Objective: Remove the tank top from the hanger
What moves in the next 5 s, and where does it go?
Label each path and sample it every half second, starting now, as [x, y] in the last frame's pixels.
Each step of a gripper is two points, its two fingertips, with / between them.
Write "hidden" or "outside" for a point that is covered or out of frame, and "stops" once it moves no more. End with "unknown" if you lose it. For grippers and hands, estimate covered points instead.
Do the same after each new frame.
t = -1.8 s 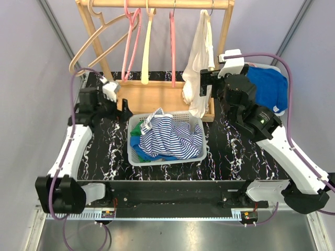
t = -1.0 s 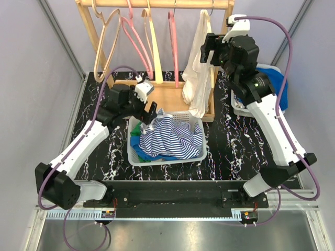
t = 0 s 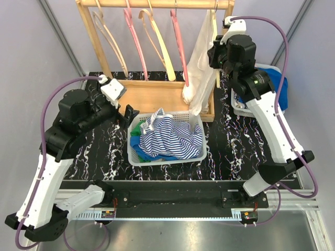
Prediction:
white tank top: [200, 70] [207, 81] [226, 89] [190, 89] [179, 84] [177, 77] [171, 75] [162, 84] [164, 124] [167, 134] [167, 135]
cream hanger with metal hook: [215, 43] [227, 58] [251, 70] [214, 46] [210, 29] [218, 15] [210, 10] [179, 26] [165, 96] [167, 116] [164, 118]
robot's left gripper: [123, 95]/[140, 111] [136, 103]/[149, 120] [139, 105]/[149, 124] [132, 104]/[142, 126] [129, 105]/[140, 127] [129, 107]/[140, 128] [129, 106]/[140, 128] [122, 100]/[137, 119] [116, 95]/[131, 118] [127, 104]/[138, 126] [129, 99]/[140, 121]
robot's right gripper: [211, 52]/[213, 52] [223, 71]/[225, 71] [266, 109]/[268, 107] [233, 85]/[233, 82] [219, 46]/[219, 43] [257, 27]/[257, 22] outside [194, 37]/[195, 35] [178, 114]/[178, 113] [183, 126]/[183, 124] [178, 128]/[178, 127]

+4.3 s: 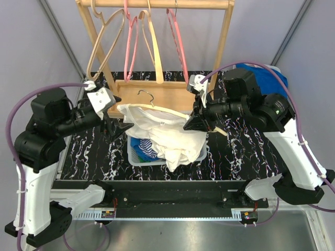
white tank top: [167, 133] [167, 135] [167, 137] [165, 137] [159, 137] [154, 136] [153, 130] [150, 113] [150, 129] [152, 125] [153, 124]
cream hanger with metal hook: [169, 115] [165, 118] [161, 120] [156, 120] [151, 123] [147, 120] [146, 108] [131, 84] [137, 110] [140, 103] [141, 100]
robot's left gripper: [122, 99]/[135, 123] [129, 101]/[140, 123] [130, 101]/[140, 124] [134, 106]/[141, 126] [137, 117]/[137, 117] [136, 109]/[136, 110] [138, 91]/[138, 92] [116, 72]/[117, 73] [130, 98]/[131, 99] [131, 90]/[131, 90] [131, 87]/[132, 87]
robot's right gripper: [184, 126]/[185, 124] [180, 128]/[180, 126] [176, 133]/[176, 132] [174, 130]/[174, 128] [172, 128]/[172, 127] [174, 116]/[175, 114] [177, 97]/[182, 92] [189, 99]/[203, 88] [179, 95]/[193, 87] [177, 99]/[190, 93] [180, 101]/[191, 98]

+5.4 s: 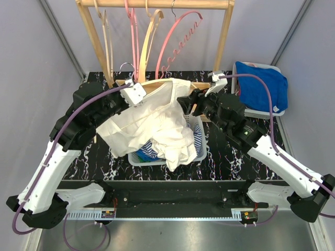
white tank top: [152, 125] [151, 127] [150, 128] [150, 128] [157, 124] [156, 130] [156, 136] [156, 136] stops
cream hanger with metal hook: [140, 102] [140, 106] [139, 106] [138, 107] [142, 108] [145, 107] [148, 106] [151, 110] [153, 114] [154, 115] [172, 114]
robot's left gripper: [130, 90]/[131, 90] [130, 93]/[131, 94] [130, 94]/[130, 95] [127, 95]/[128, 96] [130, 97]/[130, 98] [127, 96]/[128, 97] [137, 93]/[137, 93] [143, 98]/[144, 99] [143, 99]/[143, 100] [144, 99]/[145, 100] [135, 75]/[146, 100]
robot's right gripper: [178, 98]/[190, 95] [180, 97]/[193, 93] [175, 96]/[184, 93] [184, 92]/[184, 92] [220, 84]/[220, 84] [212, 102]/[212, 102] [201, 113]/[210, 101] [189, 99]/[196, 84] [182, 108]/[185, 96] [183, 111]/[183, 109] [196, 112]/[196, 112]

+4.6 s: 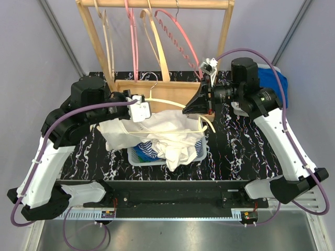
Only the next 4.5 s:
white tank top: [156, 136] [159, 136] [162, 136] stops
cream hanger with metal hook: [154, 115] [176, 114] [197, 113] [234, 99] [229, 76] [214, 55] [207, 49] [201, 46] [195, 43] [195, 44]
robot's left gripper: [145, 99]/[145, 100] [131, 73]/[145, 98] [123, 76]/[139, 98] [129, 98]/[142, 117] [131, 105]/[142, 125] [137, 108]/[146, 128] [137, 109]/[147, 129] [136, 109]/[146, 130] [135, 109]/[145, 129] [133, 106]/[145, 126]
robot's right gripper: [183, 110]/[183, 110] [205, 113]/[205, 113] [219, 114]/[219, 114] [267, 118]/[267, 118] [244, 81]/[244, 81] [226, 61]/[226, 61] [214, 47]/[214, 47] [205, 46]/[205, 46] [204, 49]/[207, 47] [206, 72]/[230, 66]

